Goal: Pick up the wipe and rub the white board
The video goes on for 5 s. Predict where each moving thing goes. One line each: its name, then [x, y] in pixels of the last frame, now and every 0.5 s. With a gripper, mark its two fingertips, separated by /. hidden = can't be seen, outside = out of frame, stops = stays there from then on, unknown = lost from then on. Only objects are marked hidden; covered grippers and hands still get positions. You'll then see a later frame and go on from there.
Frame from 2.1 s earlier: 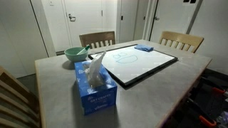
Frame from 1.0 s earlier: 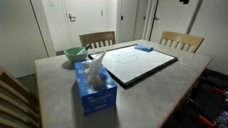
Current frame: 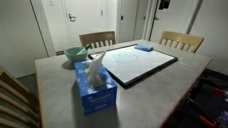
white tissue: [95, 70] [95, 70] [95, 70] [95, 70] [95, 70] [95, 70] [95, 70] [95, 70] [95, 70] [96, 68] [96, 64]
gripper: [160, 9]/[165, 8] [149, 13]/[158, 10] [145, 14]/[156, 13] [136, 22]/[147, 23] [121, 34]/[134, 37] [114, 36]/[127, 38] [106, 42]/[120, 45] [93, 53]/[109, 58] [92, 57]/[105, 60] [97, 59]/[101, 60] [101, 58]/[101, 58]

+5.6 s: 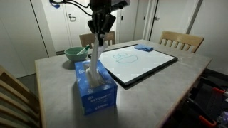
white tissue: [96, 60] [99, 48] [115, 27] [134, 27] [138, 39] [132, 51] [132, 56] [136, 61] [137, 65] [132, 66] [131, 68]
gripper: [100, 45]/[100, 45] [101, 27]/[101, 27] [118, 6]/[118, 6] [138, 1]/[138, 1] [146, 30]/[147, 30] [132, 37]/[132, 37] [146, 40]/[146, 40] [146, 45]/[146, 45] [142, 51]/[142, 51] [133, 55]/[133, 55] [133, 58]/[133, 58]

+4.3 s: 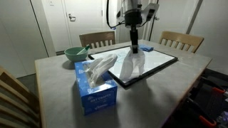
white tissue: [133, 66] [131, 68] [131, 70] [131, 71] [131, 72] [132, 73] [131, 70] [126, 65] [125, 64] stops
gripper: [136, 53]/[136, 53] [133, 57]/[133, 57] [132, 61]/[132, 61] [131, 65]/[131, 65] [130, 71]/[130, 71] [130, 74]/[130, 74] [129, 72]/[129, 72] [124, 62]/[124, 62] [123, 61]/[123, 61] [123, 61]/[123, 61] [123, 65]/[123, 65]

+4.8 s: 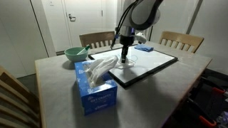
white tissue: [125, 64] [124, 63] [123, 62] [121, 60] [116, 60] [118, 60] [120, 60] [123, 59] [122, 60] [121, 61] [120, 62]
gripper: [123, 62]/[123, 62] [122, 64]/[122, 64] [122, 62]/[122, 62] [120, 61]/[120, 61] [115, 61]/[115, 61] [115, 61]/[115, 61] [125, 59]/[125, 59] [125, 59]/[125, 59] [115, 63]/[115, 63] [117, 62]/[117, 62] [118, 62]/[118, 62]

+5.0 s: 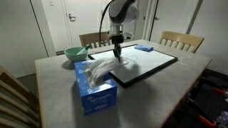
white tissue: [120, 62] [121, 63] [121, 63] [121, 62] [117, 62] [116, 61] [121, 59] [126, 58] [123, 60] [120, 62] [123, 62]
gripper: [118, 62]/[118, 62] [119, 64]/[119, 64] [119, 64]/[119, 64] [119, 62]/[119, 62] [117, 61]/[117, 61] [113, 62]/[113, 62] [118, 60]/[118, 60] [129, 57]/[129, 57] [129, 58]/[129, 58] [116, 63]/[116, 63] [119, 63]/[119, 63]

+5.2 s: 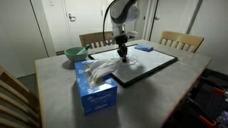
white tissue: [126, 62] [136, 61] [130, 61] [123, 61] [129, 62] [138, 62] [139, 62] [128, 61] [122, 61] [123, 62] [127, 62]
gripper: [125, 62]/[125, 62] [134, 62]/[134, 62] [127, 62]/[127, 62] [119, 62]/[119, 62] [124, 63]/[124, 63] [139, 63]/[139, 63] [137, 62]/[137, 62] [121, 62]/[121, 62] [118, 62]/[118, 62] [118, 62]/[118, 62] [122, 62]/[122, 62]

